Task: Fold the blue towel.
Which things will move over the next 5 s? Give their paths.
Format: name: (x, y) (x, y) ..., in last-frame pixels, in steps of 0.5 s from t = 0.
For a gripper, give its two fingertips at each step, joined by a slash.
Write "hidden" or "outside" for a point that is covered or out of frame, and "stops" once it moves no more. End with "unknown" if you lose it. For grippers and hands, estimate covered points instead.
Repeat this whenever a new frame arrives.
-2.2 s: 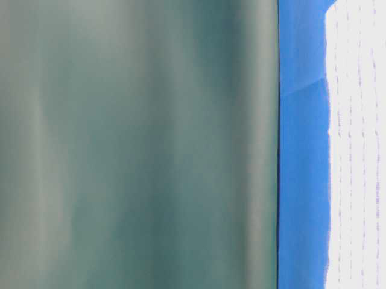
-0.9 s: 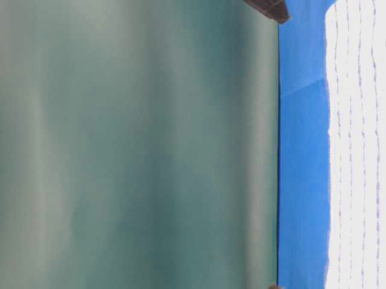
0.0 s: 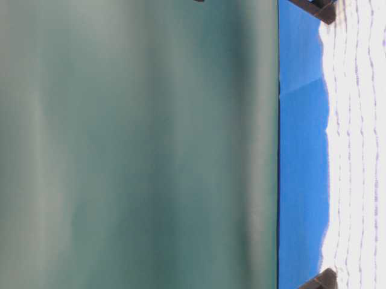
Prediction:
white towel with blue stripes: (358, 143) (353, 143) (347, 142) (345, 143) (339, 145) (345, 149) (374, 136) (381, 117) (382, 102) stops
right gripper: (333, 21)/(329, 23) (318, 22)/(316, 24) (301, 24)/(298, 25) (299, 23)/(296, 24) outside outside outside outside outside outside outside
left gripper: (335, 273)/(329, 270) (325, 277)/(321, 275) (312, 283)/(308, 281) (310, 281)/(306, 279) outside outside outside outside outside outside outside

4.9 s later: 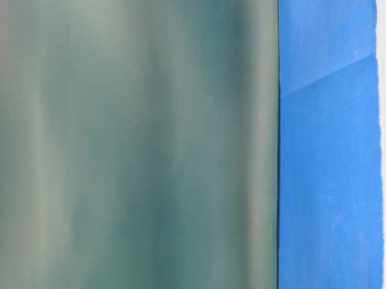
white towel with blue stripes: (382, 102) (382, 102) (382, 97) (373, 101) (355, 126) (337, 149) (324, 113) (326, 81) (335, 74) (341, 91) (342, 127)
right gripper: outside outside outside outside (294, 11)/(291, 14) (264, 50)/(262, 52) (231, 86)/(229, 88) (228, 98)/(226, 100) (238, 104)/(235, 106) (252, 122)/(249, 124) (269, 147)/(267, 149)
left gripper: outside outside outside outside outside (291, 216)/(285, 211) (283, 120)/(276, 116) (295, 53)/(287, 49) (321, 37)/(313, 34) (354, 59)/(345, 55) (381, 110)/(372, 106)

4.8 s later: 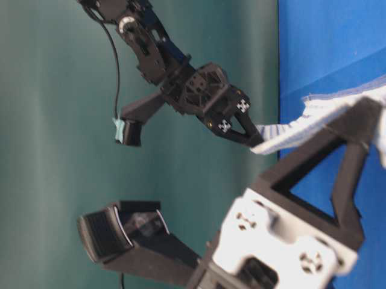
white towel with blue stripes: (341, 122) (343, 134) (347, 146) (350, 151) (350, 151) (350, 151) (350, 151) (350, 151) (350, 151) (348, 151) (345, 151)
right gripper: (263, 144)/(261, 146) (279, 152)/(276, 154) (271, 151)/(267, 154) (239, 121)/(236, 124) (227, 89)/(222, 93) (247, 90)/(243, 93) (291, 105)/(286, 109) (308, 108)/(303, 112) (313, 108)/(310, 111) (311, 107)/(308, 110) (304, 103)/(301, 106)
left gripper: (379, 103)/(370, 99) (383, 120)/(375, 117) (358, 169)/(346, 160) (290, 200)/(277, 190) (246, 202)/(238, 195) (248, 199)/(242, 195) (287, 188)/(281, 185) (306, 182)/(301, 179) (312, 180)/(308, 177) (309, 181)/(305, 179) (302, 185)/(297, 182)

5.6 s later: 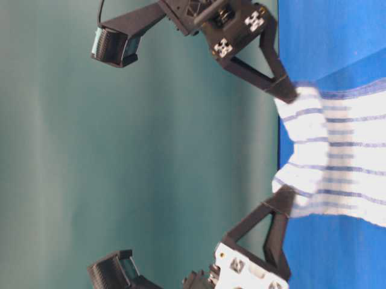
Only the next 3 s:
white towel with blue stripes: (340, 152) (356, 151) (375, 155) stops
right gripper: (296, 98)/(292, 101) (331, 89)/(326, 93) (385, 80)/(385, 84) (385, 73)/(381, 83) (342, 59)/(316, 70) (217, 13)/(207, 18) outside
left gripper: (293, 189)/(288, 186) (346, 211)/(338, 205) (385, 240)/(380, 235) (385, 242)/(384, 234) (385, 265)/(364, 243) outside outside

